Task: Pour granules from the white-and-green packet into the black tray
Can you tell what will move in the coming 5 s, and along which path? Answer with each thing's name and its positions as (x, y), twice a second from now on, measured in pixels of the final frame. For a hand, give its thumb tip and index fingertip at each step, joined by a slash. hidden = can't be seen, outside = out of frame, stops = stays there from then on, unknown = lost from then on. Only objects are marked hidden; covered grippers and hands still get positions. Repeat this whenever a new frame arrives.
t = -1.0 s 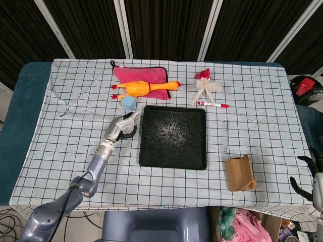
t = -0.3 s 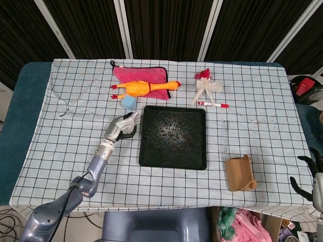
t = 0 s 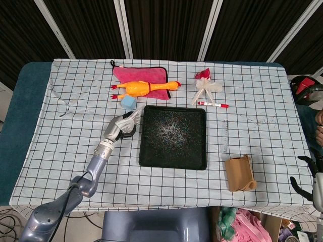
white-and-green packet: (129, 123) (128, 117) (145, 113) (156, 113) (158, 116) (156, 116) (153, 117) (150, 117) stops
left robot hand: (135, 126)/(132, 113) (134, 120)/(135, 105) (146, 120)/(153, 104) (156, 117)/(165, 105) (156, 117)/(166, 109) (153, 117)/(164, 111) (150, 116)/(161, 113) (147, 115)/(159, 116) (145, 114)/(157, 116) (145, 114)/(157, 115) (147, 117)/(158, 112)
human hand on the left: (321, 126)/(317, 125) (321, 126)/(316, 124) (309, 122)/(306, 122) (315, 128)/(311, 129) (319, 128)/(314, 131) (319, 130)/(314, 131) (321, 131)/(316, 132) (319, 130)/(314, 131) (320, 128)/(317, 131) (321, 130)/(318, 131) (318, 131)/(314, 130)
human hand on the right: (318, 127)/(316, 132) outside (311, 132)/(312, 136) (312, 131)/(311, 135) (316, 130)/(314, 134) (313, 130)/(310, 133) (318, 132)/(316, 135) (315, 132)/(313, 136) (319, 132)/(316, 135) (320, 133)/(317, 136) (314, 133)/(310, 135)

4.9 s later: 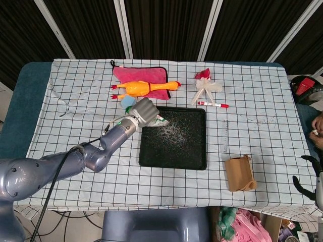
white-and-green packet: (149, 117) (154, 117) (143, 112) (126, 113) (125, 121) (126, 122) (129, 121) (131, 122) (133, 124) stops
left robot hand: (146, 115)/(157, 112) (152, 122)/(160, 109) (147, 118)/(147, 103) (133, 117)/(128, 105) (133, 125)/(127, 113) (134, 126)/(127, 114) (137, 124)/(130, 113) (139, 127)/(134, 112) (140, 130)/(139, 111) (137, 135)/(140, 114) (115, 138)/(120, 115)
human hand on the left: (318, 131)/(314, 130) outside (315, 126)/(311, 126) (321, 126)/(318, 126) (322, 126)/(319, 125) (321, 128)/(318, 128) (322, 130)/(319, 131) (320, 130)/(317, 129) (321, 128)/(317, 127) (320, 128)/(318, 130) (321, 128)/(318, 131)
human hand on the right: (314, 133)/(310, 135) outside (319, 129)/(317, 134) outside outside (319, 131)/(317, 134) outside (320, 131)/(318, 135) outside (322, 133)/(320, 136) (322, 133)/(319, 136)

